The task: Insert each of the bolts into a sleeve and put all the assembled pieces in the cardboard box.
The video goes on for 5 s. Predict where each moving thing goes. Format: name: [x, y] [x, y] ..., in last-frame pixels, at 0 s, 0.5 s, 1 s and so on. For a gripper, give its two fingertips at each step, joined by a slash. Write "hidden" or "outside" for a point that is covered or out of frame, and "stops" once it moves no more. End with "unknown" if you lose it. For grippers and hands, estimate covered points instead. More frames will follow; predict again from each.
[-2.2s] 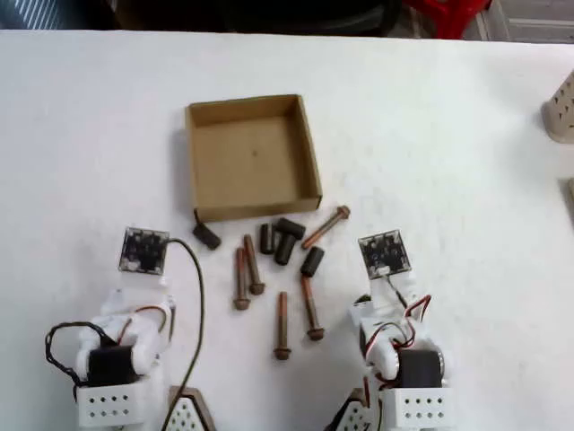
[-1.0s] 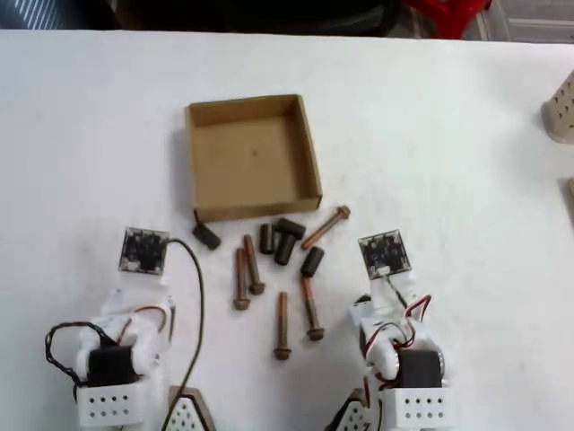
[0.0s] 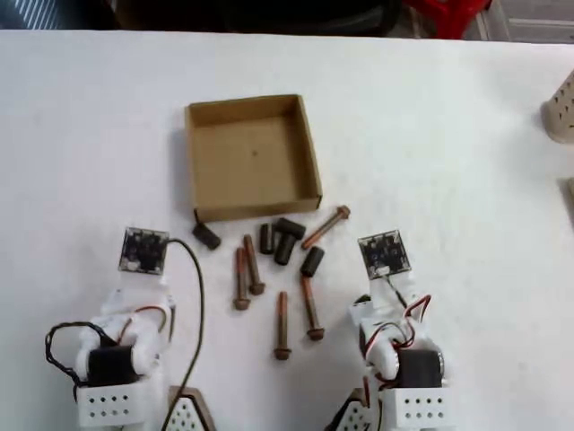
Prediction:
left gripper: [146, 289]/[154, 290] [142, 274]/[150, 275] [124, 230]/[135, 229] [125, 231]/[137, 229] [125, 232]/[139, 229] [129, 237]/[145, 234] [150, 242]/[165, 241] [160, 246]/[175, 247] [163, 249]/[178, 250] stops
right gripper: [368, 295]/[377, 293] [386, 291]/[395, 290] [386, 291]/[395, 290] [382, 276]/[391, 275] [378, 261]/[387, 259] [343, 243]/[354, 240] [325, 252]/[345, 246] [317, 260]/[341, 252] [308, 265]/[335, 255] [302, 266]/[329, 255] [302, 261]/[324, 257]

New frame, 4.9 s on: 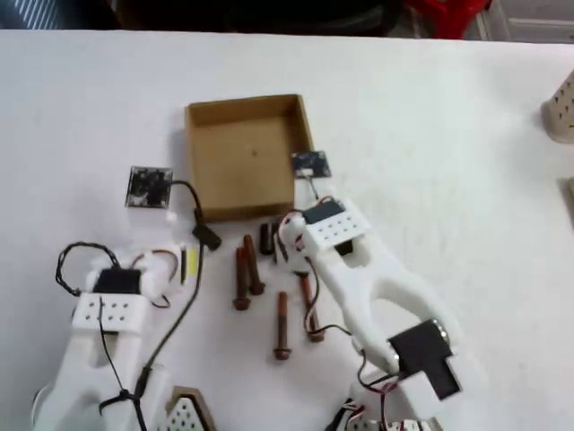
left gripper: [163, 249]/[178, 250] [163, 249]/[178, 250] [163, 249]/[178, 250] [163, 249]/[178, 250] [163, 249]/[178, 250] [168, 252]/[183, 254] [196, 264]/[210, 270] [230, 272]/[244, 281] [235, 281]/[249, 292] [230, 283]/[246, 295] [236, 290]/[247, 296]
right gripper: [302, 261]/[324, 257] [303, 262]/[323, 257] [304, 263]/[322, 257] [304, 262]/[321, 256] [314, 257]/[331, 252] [361, 257]/[378, 255] [369, 258]/[386, 256] stops

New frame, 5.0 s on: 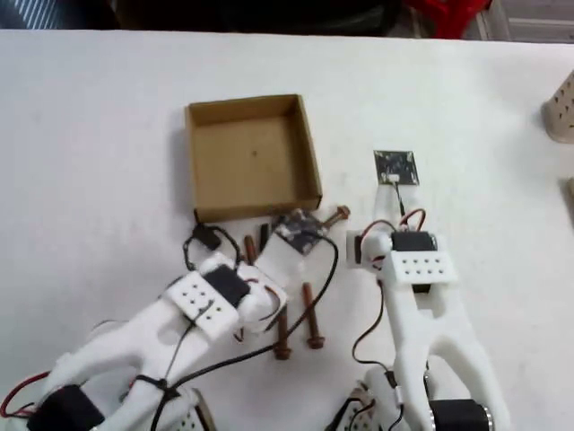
left gripper: [236, 290]/[247, 296] [217, 278]/[228, 283] [199, 265]/[209, 269] [187, 263]/[197, 266] [186, 277]/[196, 280] [171, 264]/[180, 270] [156, 251]/[164, 259] [142, 237]/[149, 247] [131, 223]/[139, 227] [131, 224]/[154, 209] [139, 232]/[163, 220]

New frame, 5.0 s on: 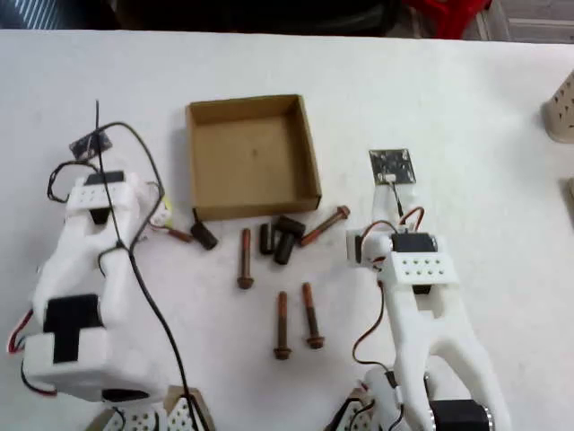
black sleeve: hidden hidden hidden hidden [298, 237] [267, 209] [252, 217] [259, 214] [259, 209] stops
rusty bolt: [164, 228] [161, 230] [159, 231] [162, 223] [162, 225] [161, 225] [160, 225] [160, 224] [163, 205] [184, 178] [202, 160]
left gripper: [139, 232]/[163, 220] [147, 228]/[163, 221] [152, 218]/[163, 218] [156, 209]/[168, 209] [156, 211]/[167, 211] [154, 211]/[166, 211] [154, 211]/[166, 211] [153, 210]/[165, 210] [157, 194]/[168, 194] [180, 170]/[194, 170] [200, 158]/[216, 155]
right gripper: [370, 255]/[387, 253] [370, 255]/[387, 253] [365, 255]/[382, 252] [336, 252]/[352, 247] [291, 238]/[307, 230] [258, 210]/[275, 201] [243, 219]/[259, 210] [250, 215]/[267, 207] [250, 212]/[267, 202] stops

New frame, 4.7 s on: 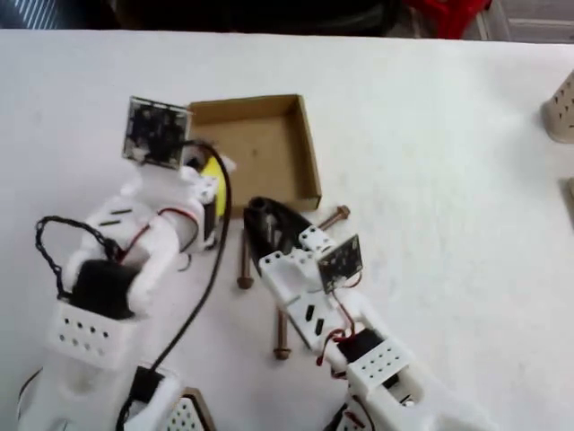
black sleeve: [258, 207] [258, 207] [258, 207] [258, 207] [258, 207] [258, 207] [258, 207] [258, 207] [256, 213] [258, 212] [280, 209]
rusty bolt: [195, 166] [207, 156] [219, 145] [231, 151] [244, 156] [254, 163] [257, 175] [259, 186] [257, 202] [259, 204] [281, 201]
left gripper: [193, 160]/[209, 158] [204, 156]/[221, 153] [215, 153]/[233, 148] [227, 157]/[245, 154] [239, 162]/[257, 159] [249, 167]/[268, 166] [249, 178]/[276, 181] [250, 188]/[284, 196] [237, 206]/[292, 227] [193, 199]/[228, 206] [138, 205]/[153, 201]
right gripper: [249, 210]/[266, 200] [249, 210]/[266, 200] [249, 210]/[266, 200] [249, 210]/[266, 200] [249, 210]/[266, 200] [249, 210]/[266, 200] [249, 210]/[266, 200] [249, 210]/[266, 200] [247, 214]/[265, 204] [249, 213]/[267, 204] [271, 209]/[290, 202]

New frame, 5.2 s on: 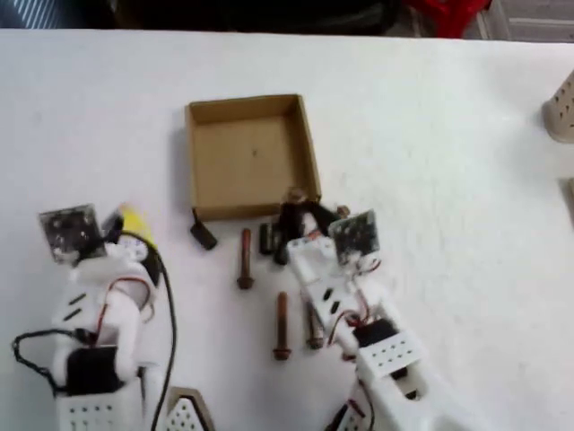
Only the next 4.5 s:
black sleeve: [294, 207] [320, 171] [307, 127] hidden hidden hidden hidden hidden hidden [306, 149]
rusty bolt: [295, 199] [321, 163] [307, 121] hidden hidden hidden hidden hidden hidden [307, 158]
left gripper: [115, 214]/[125, 207] [139, 242]/[150, 241] [155, 248]/[166, 249] stops
right gripper: [285, 207]/[304, 201] [311, 171]/[329, 166] [298, 128]/[315, 122] [295, 133]/[312, 128] [294, 143]/[312, 136] [294, 145]/[314, 138] [298, 175]/[319, 166] [302, 223]/[325, 216] [293, 244]/[316, 237] [281, 258]/[303, 249]

